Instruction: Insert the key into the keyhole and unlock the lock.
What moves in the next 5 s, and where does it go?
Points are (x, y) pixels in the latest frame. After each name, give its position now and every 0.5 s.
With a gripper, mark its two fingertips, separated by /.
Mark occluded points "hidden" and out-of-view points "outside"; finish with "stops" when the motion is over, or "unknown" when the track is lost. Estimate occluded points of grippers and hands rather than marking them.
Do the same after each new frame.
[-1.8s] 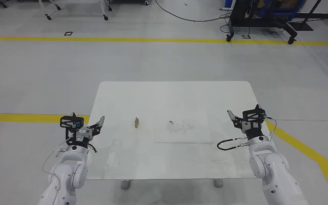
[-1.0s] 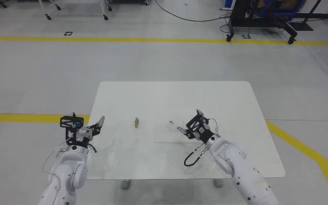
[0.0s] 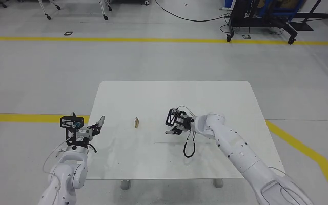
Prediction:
small silver key: hidden hidden hidden hidden (180, 117) (181, 117) (183, 116) (182, 113) (177, 109) (172, 105) (169, 104)
clear plastic sheet: (182, 126) (182, 124) (182, 124) (182, 124) (188, 124) (191, 125) (191, 132) (192, 141) stops
robot's left gripper: (74, 114)/(107, 118) (74, 114)/(107, 118) (74, 114)/(107, 118) (74, 114)/(107, 118) (126, 101)/(150, 120) (147, 104)/(166, 125) (146, 104)/(166, 122) (124, 81)/(151, 94) (120, 86)/(135, 83) (136, 96)/(143, 89) (155, 108)/(160, 103)
robot's right gripper: (166, 135)/(173, 110) (167, 127)/(169, 118) (167, 118)/(167, 118) (167, 120)/(167, 120) (176, 116)/(176, 116) (179, 114)/(179, 114) (182, 113)/(182, 113) (182, 112)/(182, 112) (179, 101)/(179, 101) (176, 102)/(176, 102) (171, 99)/(171, 99)

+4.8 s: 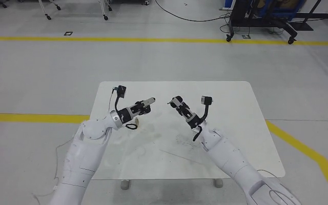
small silver key: (170, 102) (167, 105) (165, 107) (163, 107) (162, 104) (163, 108) (165, 118) (165, 121) (165, 121) (172, 116) (185, 107)
robot's left gripper: (149, 105)/(153, 98) (161, 108)/(164, 106) (162, 110)/(165, 108) (163, 109)/(163, 109) (161, 105)/(161, 105) (160, 104)/(160, 104) (164, 119)/(164, 119) (164, 121)/(164, 121) (164, 122)/(164, 122) (153, 107)/(159, 107) (129, 108)/(150, 116)
robot's right gripper: (173, 98)/(173, 98) (169, 100)/(169, 100) (166, 103)/(166, 103) (164, 104)/(164, 104) (168, 104)/(165, 105) (166, 111)/(165, 109) (171, 117)/(169, 118) (167, 117)/(165, 119) (165, 121)/(165, 121) (169, 117)/(169, 118) (192, 105)/(192, 105)

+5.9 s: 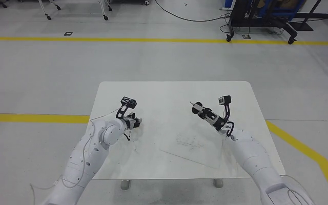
small silver key: (192, 104) (192, 104) (192, 104) (184, 106) (162, 101) (163, 98) (164, 94) (169, 90) (169, 91) (164, 97) (167, 102)
brass padlock: (137, 122) (142, 110) (148, 98) (148, 95) (153, 93) (156, 93) (159, 94) (163, 101) (166, 110) (164, 108) (160, 102)
robot's left gripper: (135, 117)/(144, 120) (140, 120)/(140, 120) (147, 95)/(147, 95) (146, 93)/(146, 92) (152, 91)/(152, 90) (157, 93)/(157, 92) (159, 94)/(159, 94) (162, 100)/(162, 99) (166, 110)/(166, 110) (163, 105)/(163, 105) (159, 97)/(159, 97)
robot's right gripper: (193, 104)/(193, 104) (193, 104)/(193, 104) (193, 104)/(193, 104) (185, 106)/(185, 106) (163, 102)/(163, 102) (159, 98)/(159, 98) (164, 94)/(164, 94) (173, 89)/(173, 89) (169, 92)/(169, 92) (163, 99)/(163, 99) (164, 99)/(164, 99)

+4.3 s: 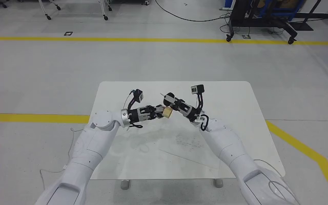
small silver key: (163, 95) (166, 100) (169, 105) (167, 105) (163, 105) (163, 101) (163, 102) (164, 104) (165, 106) stops
brass padlock: (166, 111) (162, 105) (158, 99) (156, 95) (154, 91) (157, 94) (158, 95) (159, 97) (161, 99) stops
robot's left gripper: (166, 109)/(166, 108) (160, 100)/(160, 100) (158, 93)/(158, 93) (156, 88)/(156, 88) (156, 86)/(156, 86) (159, 88)/(159, 88) (160, 89)/(160, 89) (160, 89)/(160, 89) (162, 92)/(162, 92) (164, 95)/(164, 95) (166, 97)/(166, 97)
robot's right gripper: (164, 96)/(164, 96) (164, 99)/(164, 99) (170, 103)/(170, 103) (169, 107)/(169, 107) (164, 105)/(164, 106) (163, 103)/(163, 103) (163, 103)/(163, 103) (161, 104)/(161, 104) (162, 105)/(162, 105) (164, 108)/(164, 108) (165, 107)/(165, 107)

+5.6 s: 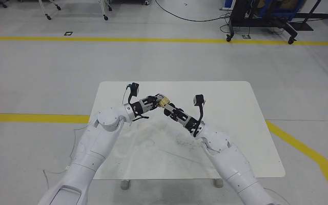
small silver key: (166, 106) (165, 104) (164, 103) (163, 102) (161, 103) (159, 97) (161, 97) (162, 98) (163, 99) (163, 100) (160, 103)
brass padlock: (163, 100) (161, 102) (160, 104) (158, 106) (158, 105) (156, 95) (158, 92) (159, 93) stops
robot's left gripper: (165, 97)/(165, 97) (163, 96)/(163, 96) (163, 102)/(163, 101) (164, 101)/(164, 101) (164, 101)/(164, 100) (157, 90)/(157, 90) (159, 87)/(159, 87) (160, 88)/(160, 88) stops
robot's right gripper: (164, 104)/(164, 106) (173, 100)/(172, 107) (179, 88)/(173, 90) (163, 96)/(163, 96) (162, 100)/(162, 100) (163, 106)/(162, 109) (165, 102)/(161, 109) (165, 97)/(161, 103) (164, 98)/(163, 100) stops

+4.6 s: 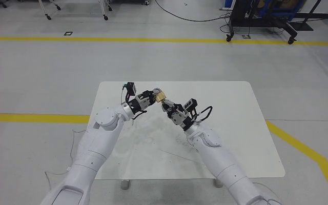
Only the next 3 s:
small silver key: (163, 100) (159, 103) (159, 109) (164, 117) (176, 130) (180, 135) (180, 135)
brass padlock: (159, 95) (158, 96) (160, 101) (165, 110) (173, 126) (175, 132) (174, 132)
robot's left gripper: (161, 89)/(161, 89) (163, 89)/(163, 89) (159, 88)/(159, 88) (171, 108)/(171, 108) (176, 129)/(178, 129) (166, 119)/(183, 114) (141, 77)/(157, 77)
robot's right gripper: (163, 100)/(163, 100) (166, 98)/(165, 98) (182, 89)/(173, 95) (215, 81)/(199, 87) stops

